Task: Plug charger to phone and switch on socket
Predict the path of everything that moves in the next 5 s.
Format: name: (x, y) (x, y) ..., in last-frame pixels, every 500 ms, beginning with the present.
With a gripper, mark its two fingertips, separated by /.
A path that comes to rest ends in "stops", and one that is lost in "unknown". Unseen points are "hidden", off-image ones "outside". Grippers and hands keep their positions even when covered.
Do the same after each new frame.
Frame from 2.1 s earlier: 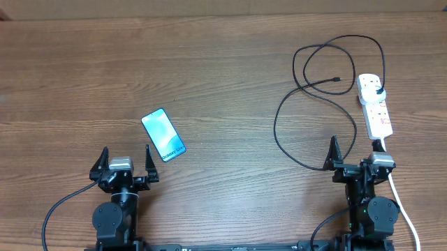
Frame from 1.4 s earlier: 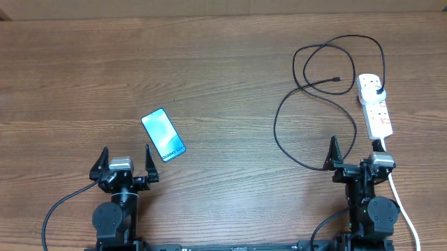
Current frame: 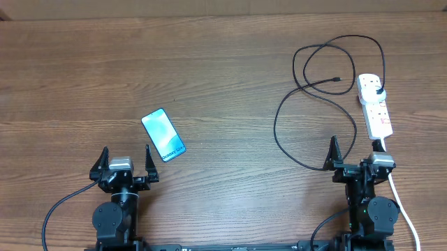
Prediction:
robot's left gripper: (108, 149)/(147, 147) (108, 149)/(147, 147) (108, 149)/(147, 147) (116, 146)/(154, 147) (112, 141)/(151, 141) (106, 116)/(146, 110) (132, 109)/(166, 101) (129, 131)/(159, 112) (144, 144)/(171, 126) (151, 145)/(177, 126) (153, 147)/(177, 127)

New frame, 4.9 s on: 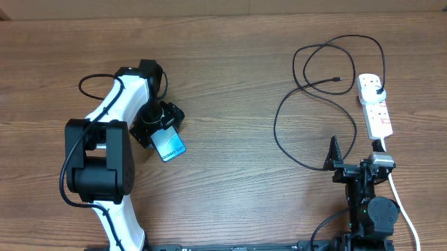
robot's left gripper: (153, 147)/(177, 127) (154, 149)/(179, 129) (149, 146)/(176, 130) (149, 148)/(176, 132) (153, 147)/(180, 130) (154, 147)/(181, 130) (154, 147)/(180, 130) (153, 146)/(176, 130) (154, 146)/(175, 131) (155, 146)/(174, 131) (159, 150)/(180, 137)

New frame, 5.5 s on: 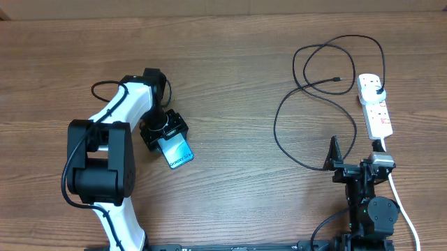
blue-screen smartphone: (171, 142) (182, 138) (192, 134) (205, 130) (218, 122) (222, 115) (223, 113) stops
robot's left gripper: (163, 150)/(183, 137) (160, 141)/(181, 128) (180, 140)/(200, 126) (199, 140)/(216, 123) (214, 132)/(225, 111) (220, 124)/(227, 102) (221, 123)/(227, 100) stops
robot's right gripper: (336, 138)/(375, 141) (336, 138)/(375, 140) (336, 138)/(375, 140) (336, 138)/(375, 141) (336, 138)/(375, 141) (336, 138)/(375, 140) (336, 138)/(375, 141) (312, 145)/(334, 141) (296, 162)/(306, 153) (303, 157)/(321, 153) (300, 129)/(323, 127)

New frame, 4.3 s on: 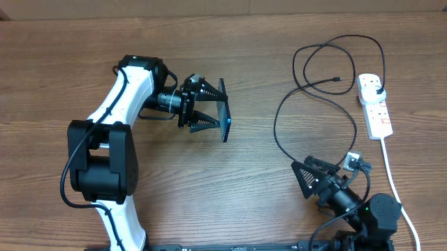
blue-screen smartphone: (223, 111) (223, 110) (223, 110) (223, 110) (223, 109) (223, 109) (223, 109) (222, 109) (219, 113) (240, 113) (266, 115)
robot's left gripper: (222, 121)/(227, 99) (222, 121)/(227, 98) (222, 121)/(227, 98) (222, 121)/(227, 98) (222, 120)/(227, 98) (222, 120)/(227, 98) (221, 121)/(227, 99) (221, 122)/(227, 101) (219, 125)/(228, 98) (194, 121)/(199, 90) (157, 117)/(165, 96)
robot's right gripper: (295, 163)/(308, 157) (309, 138)/(331, 137) (258, 131)/(287, 124) (213, 137)/(250, 126) (204, 127)/(240, 120) (215, 115)/(239, 112) (213, 117)/(230, 114) (219, 116)/(225, 116) (222, 117)/(223, 117) (233, 123)/(233, 123) (271, 128)/(271, 128)

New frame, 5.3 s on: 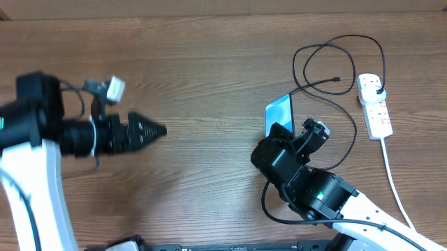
blue-screen smartphone: (280, 121) (281, 125) (281, 109) (244, 121) (220, 129) (215, 134) (215, 134) (217, 131) (218, 131) (220, 131) (224, 133)
robot's left gripper: (145, 134)/(165, 129) (158, 131)/(173, 123) (194, 138)/(197, 115) (208, 137)/(210, 109) (208, 134)/(211, 114) (213, 129)/(215, 116) (214, 125)/(215, 120) (214, 123)/(214, 122) (210, 123)/(210, 122) (219, 124)/(219, 123) (222, 125)/(222, 125)
robot's right gripper: (278, 128)/(278, 128) (280, 130)/(280, 130) (277, 113)/(277, 113) (233, 122)/(233, 122) (221, 133)/(221, 133) (216, 133)/(216, 133) (213, 132)/(213, 132) (216, 133)/(217, 139) (239, 128)/(243, 141) (279, 121)/(294, 137) (321, 96)/(333, 111)

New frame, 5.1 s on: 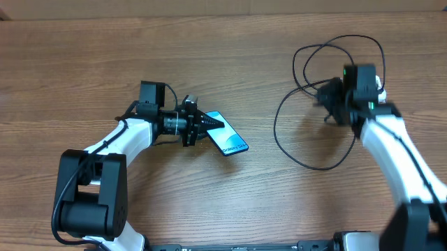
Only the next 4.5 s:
blue-screen smartphone: (224, 133) (224, 133) (224, 133) (224, 133) (224, 133) (220, 132) (214, 130) stops
black charger cable: (327, 94) (327, 94) (327, 94) (326, 95) (325, 95) (323, 96) (322, 98) (322, 98) (322, 98) (324, 103)
robot's left gripper: (223, 126)/(223, 126) (223, 126)/(223, 126) (223, 126)/(223, 125) (222, 125)/(222, 125) (222, 126)/(222, 125) (218, 123)/(218, 123) (213, 121)/(213, 121) stops
robot's right gripper: (322, 87)/(335, 100) (321, 69)/(331, 79) (320, 77)/(328, 85) (323, 78)/(324, 79) (315, 78)/(315, 78) (280, 101)/(280, 101) (270, 96)/(289, 102) (285, 87)/(299, 97) (284, 83)/(289, 87) (287, 97)/(287, 97)

